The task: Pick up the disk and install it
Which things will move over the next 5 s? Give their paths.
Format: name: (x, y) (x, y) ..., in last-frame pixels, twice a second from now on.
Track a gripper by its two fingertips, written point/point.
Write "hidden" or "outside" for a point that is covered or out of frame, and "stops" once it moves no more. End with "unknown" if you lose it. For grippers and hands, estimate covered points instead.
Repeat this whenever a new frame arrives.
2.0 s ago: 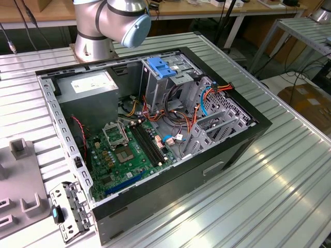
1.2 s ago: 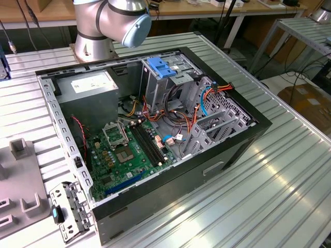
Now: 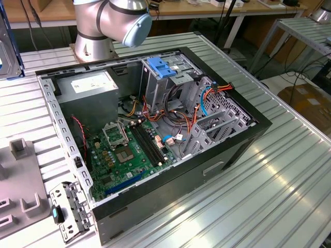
hard disk in blue caddy: (6, 44) (8, 42) (9, 40) (12, 38) (14, 36) (16, 35) (21, 34) (27, 33) (37, 32) (46, 31) (57, 30)
gripper: outside outside outside outside outside outside outside outside (7, 9)/(9, 18) (18, 8)/(21, 17) (30, 8)/(34, 16)

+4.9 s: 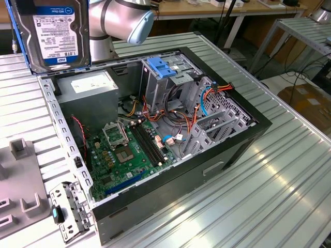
hard disk in blue caddy: (55, 30) (66, 30) (75, 29) (85, 28) (96, 28) (107, 27) (117, 27) (119, 27) (120, 27) (120, 27) (122, 29)
gripper: (28, 8)/(31, 16) (41, 7)/(44, 15) (52, 7)/(57, 15) (66, 6)/(71, 14) (79, 5)/(84, 13) (94, 5)/(99, 12) (99, 4)/(105, 12) (101, 4)/(106, 12) (101, 4)/(107, 12) (102, 5)/(107, 12) (103, 7)/(109, 14)

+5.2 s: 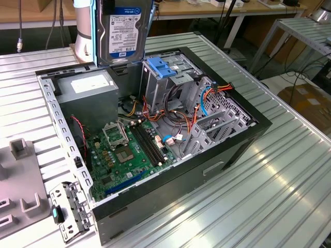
hard disk in blue caddy: (123, 29) (124, 31) (126, 33) (127, 35) (129, 37) (131, 39) (133, 41) (136, 43) (138, 45) (141, 48) (145, 53)
gripper: (104, 8)/(110, 15) (105, 9)/(111, 17) (106, 11)/(113, 18) (108, 13)/(114, 20) (110, 15)/(117, 23) (113, 18)/(120, 27) (115, 21)/(122, 29) (117, 23)/(124, 32) (118, 24)/(125, 33) (123, 31)/(130, 41) (127, 34)/(134, 43)

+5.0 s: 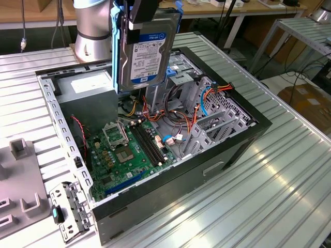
hard disk in blue caddy: (145, 53) (148, 56) (151, 60) (155, 65) (157, 65) (159, 65) (160, 65) (163, 65) (167, 67) (172, 68) (177, 70)
gripper: (127, 34)/(134, 43) (130, 38)/(137, 47) (134, 43)/(142, 53) (136, 46)/(144, 56) (139, 47)/(147, 57) (141, 47)/(149, 57) (141, 47)/(150, 57) (145, 46)/(153, 56) (153, 45)/(161, 55) (157, 45)/(165, 54) (159, 47)/(168, 57)

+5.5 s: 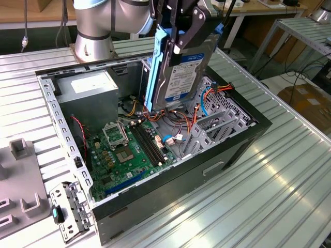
hard disk in blue caddy: (182, 71) (190, 73) (199, 73) (205, 72) (209, 71) (210, 71) (210, 71) (212, 71) (214, 73) (219, 78) (224, 83)
gripper: (165, 54)/(174, 64) (173, 57)/(182, 68) (185, 56)/(195, 66) (193, 55)/(203, 64) (196, 55)/(206, 64) (196, 54)/(206, 64) (197, 54)/(206, 64) (198, 54)/(208, 64) (201, 55)/(210, 64) (207, 61)/(217, 70) (217, 68)/(227, 77)

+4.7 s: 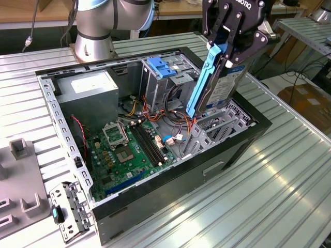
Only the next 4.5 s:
hard disk in blue caddy: (221, 81) (226, 85) (227, 89) (227, 92) (227, 94) (226, 95) (225, 96) (225, 96) (218, 112) (208, 134)
gripper: (211, 65)/(221, 74) (220, 70)/(230, 79) (223, 76)/(232, 85) (222, 79)/(232, 88) (223, 80)/(232, 89) (222, 83)/(231, 92) (221, 84)/(230, 93) (221, 84)/(230, 93) (220, 82)/(232, 94) (218, 87)/(229, 99)

